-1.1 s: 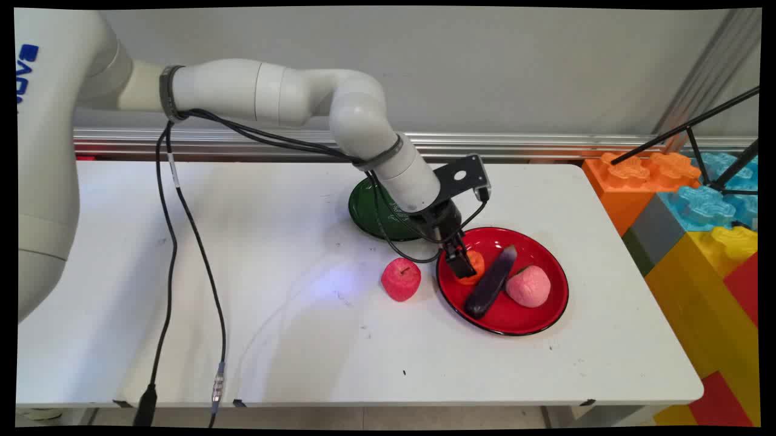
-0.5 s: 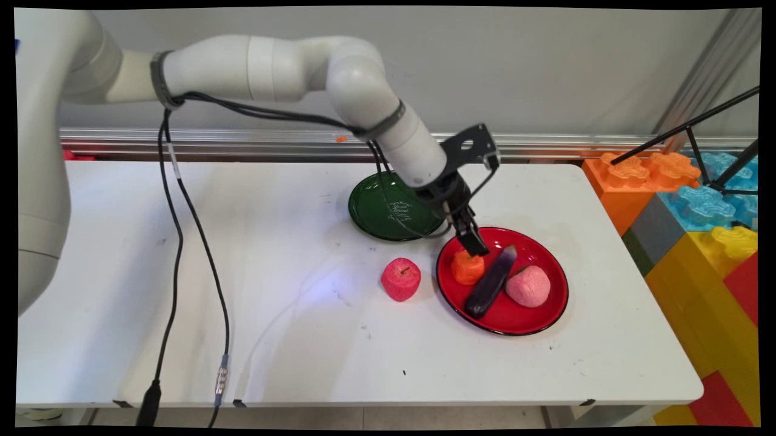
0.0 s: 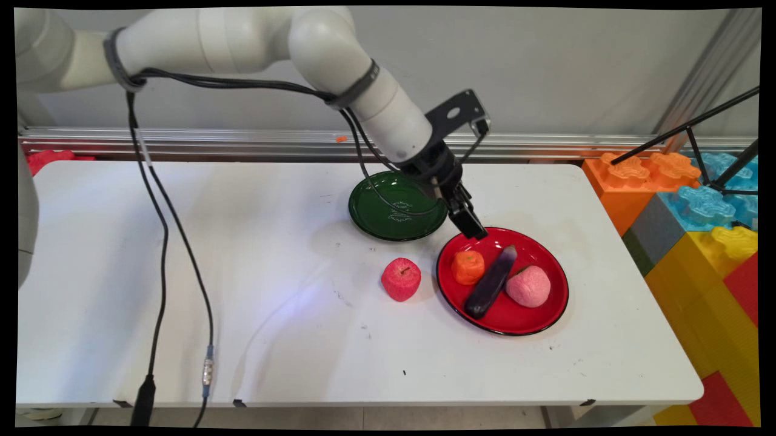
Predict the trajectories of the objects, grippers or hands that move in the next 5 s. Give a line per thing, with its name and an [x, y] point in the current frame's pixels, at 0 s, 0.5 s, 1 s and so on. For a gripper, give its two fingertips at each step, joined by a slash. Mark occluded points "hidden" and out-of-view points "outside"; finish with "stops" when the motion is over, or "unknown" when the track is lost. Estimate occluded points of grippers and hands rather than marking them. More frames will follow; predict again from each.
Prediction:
purple eggplant: [490, 282] [490, 282] [490, 282] [490, 282] [490, 282] [490, 282] [490, 283] [491, 283] [492, 280] [498, 258] [505, 236]
black robot gripper: [481, 237]/[467, 229] [498, 248]/[478, 236] [515, 259]/[490, 244] [511, 271]/[485, 256] [503, 284]/[479, 269] [495, 297]/[472, 281] [495, 301]/[473, 286] [496, 305]/[474, 291] [498, 305]/[476, 291] [501, 281]/[481, 269] [505, 258]/[486, 247]

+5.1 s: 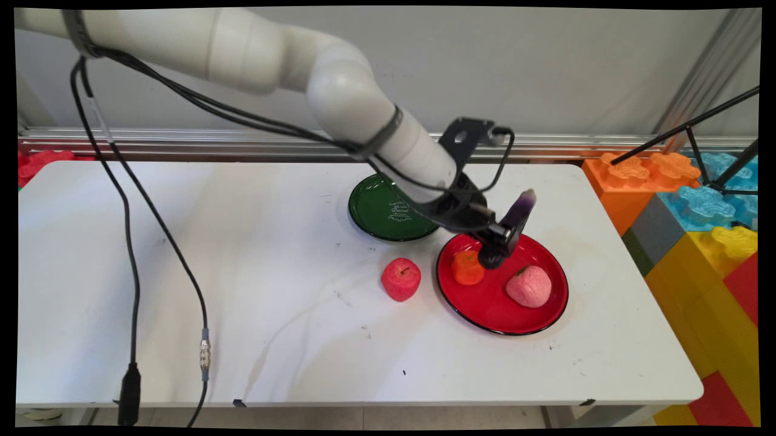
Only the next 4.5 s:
purple eggplant: [507, 230] [492, 211] [456, 213] [424, 253] [389, 292] [371, 309] [366, 319] [363, 327] [362, 332] [361, 334]
black robot gripper: [506, 252]/[487, 241] [484, 238]/[468, 226] [430, 239]/[421, 225] [386, 275]/[380, 259] [345, 310]/[344, 292] [329, 326]/[329, 307] [325, 334]/[325, 314] [322, 341]/[323, 322] [321, 346]/[323, 327] [321, 349]/[323, 329]

